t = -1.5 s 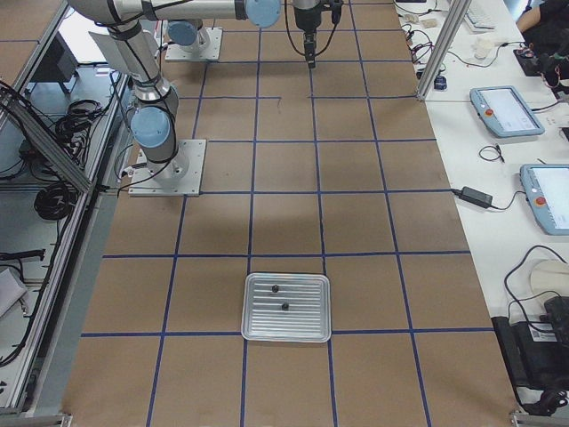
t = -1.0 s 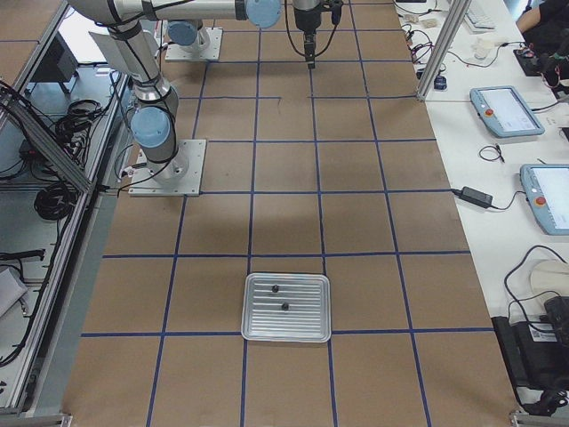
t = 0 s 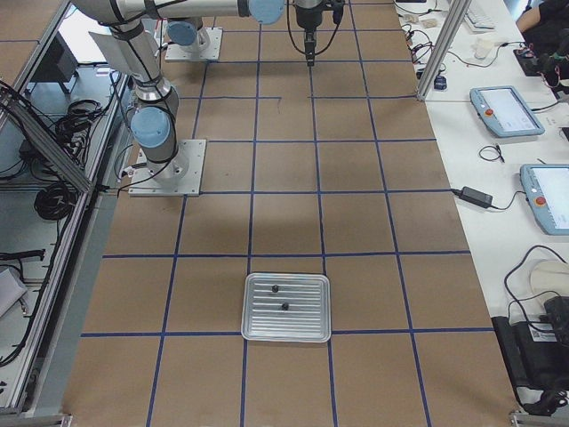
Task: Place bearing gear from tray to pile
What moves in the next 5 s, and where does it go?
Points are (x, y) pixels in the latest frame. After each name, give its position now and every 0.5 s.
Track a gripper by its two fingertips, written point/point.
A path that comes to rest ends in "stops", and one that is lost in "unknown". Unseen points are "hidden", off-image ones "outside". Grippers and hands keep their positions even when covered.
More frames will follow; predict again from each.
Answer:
robot's right gripper: (311, 46)/(311, 65) (318, 52)/(316, 72) (311, 65)/(313, 86) (298, 98)/(309, 119) (280, 154)/(296, 179) (267, 244)/(279, 273) (272, 296)/(281, 324) (280, 304)/(290, 329) (285, 301)/(295, 324) (283, 301)/(291, 319) (283, 307)/(287, 314)

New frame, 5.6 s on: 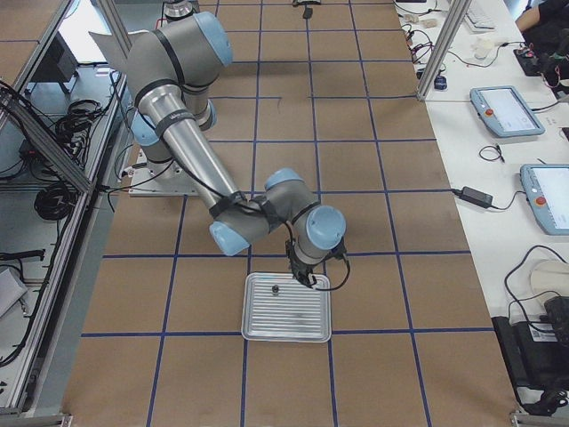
small black bearing gear: (310, 286) (311, 197) (312, 116) hidden hidden hidden hidden hidden hidden hidden (320, 106)
robot's left gripper: outside outside outside outside outside outside (323, 19)/(325, 30) (324, 64)/(327, 76) (323, 88)/(326, 101) (319, 92)/(323, 106) (318, 97)/(320, 106)
robot's right gripper: (296, 253)/(299, 261) (307, 165)/(309, 172) (312, 110)/(312, 115) (319, 90)/(318, 94) (319, 84)/(317, 89) (321, 81)/(315, 93) (322, 87)/(317, 107) (307, 142)/(312, 165) (296, 218)/(309, 241) (282, 273)/(298, 292) (266, 286)/(284, 301)

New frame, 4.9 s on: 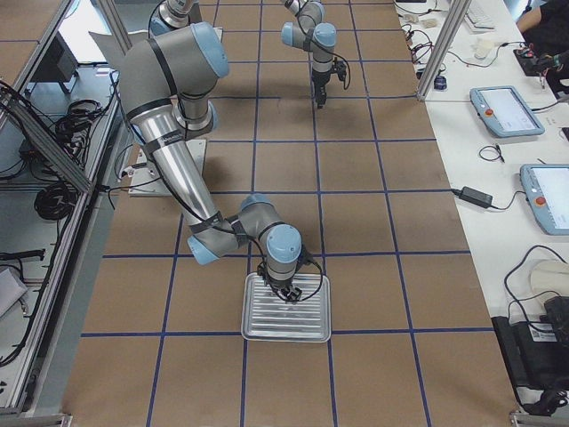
small black bearing gear: (320, 107) (321, 103) hidden hidden hidden (295, 18) (295, 18) (295, 18) hidden hidden hidden
small black bearing gear: hidden hidden hidden hidden hidden hidden hidden (316, 207) (328, 141) (337, 89) hidden
robot's left gripper: (318, 96)/(320, 106) (320, 97)/(321, 102) (332, 61)/(333, 65) (318, 19)/(318, 23) (301, 13)/(301, 17) (297, 14)/(297, 18) (301, 7)/(302, 16) (316, 1)/(318, 11) (326, 8)/(330, 18) (325, 21)/(330, 29) (323, 29)/(328, 38)
robot's right gripper: (267, 285)/(286, 301) (265, 286)/(280, 300) (266, 286)/(279, 298) (267, 284)/(281, 296) (272, 282)/(284, 292) (276, 285)/(281, 290) (287, 271)/(292, 275) (317, 193)/(322, 198) (334, 110)/(337, 115) (332, 85)/(333, 89) (328, 87)/(329, 92)

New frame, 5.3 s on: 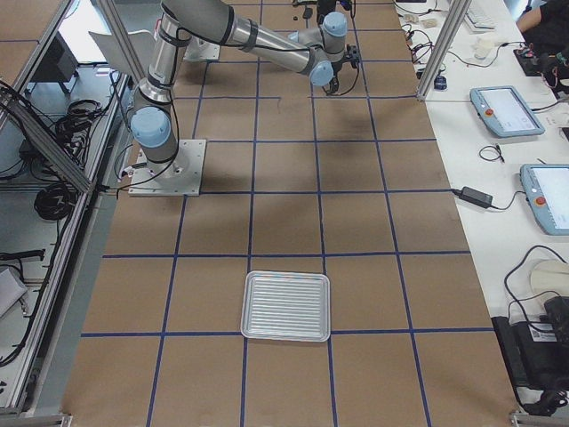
robot's left gripper: (321, 36)/(326, 45) (320, 51)/(326, 61) (324, 72)/(329, 84) (326, 82)/(330, 95) (329, 84)/(333, 96) (328, 92)/(330, 97) (331, 80)/(333, 84) (326, 37)/(326, 41) (304, 15)/(304, 18) (294, 16)/(294, 20) (293, 18)/(293, 21)
robot's right gripper: (330, 80)/(332, 92) (329, 63)/(330, 83) (313, 63)/(310, 82) (314, 61)/(308, 80) (316, 59)/(313, 76) (316, 58)/(314, 74) (317, 58)/(315, 74) stops

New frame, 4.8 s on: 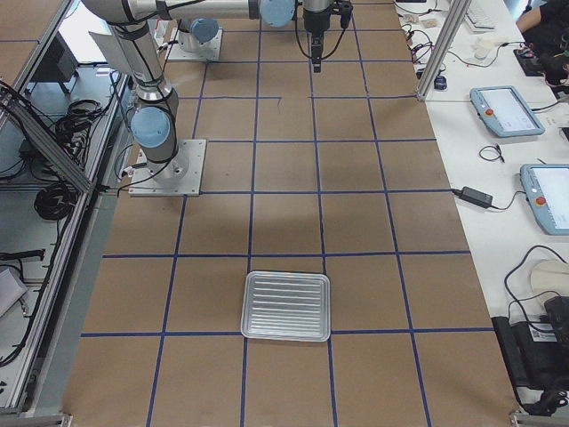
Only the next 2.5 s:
robot's left gripper: (293, 17)/(293, 21) (294, 18)/(294, 21) (298, 13)/(297, 21) outside/(305, 9) outside outside

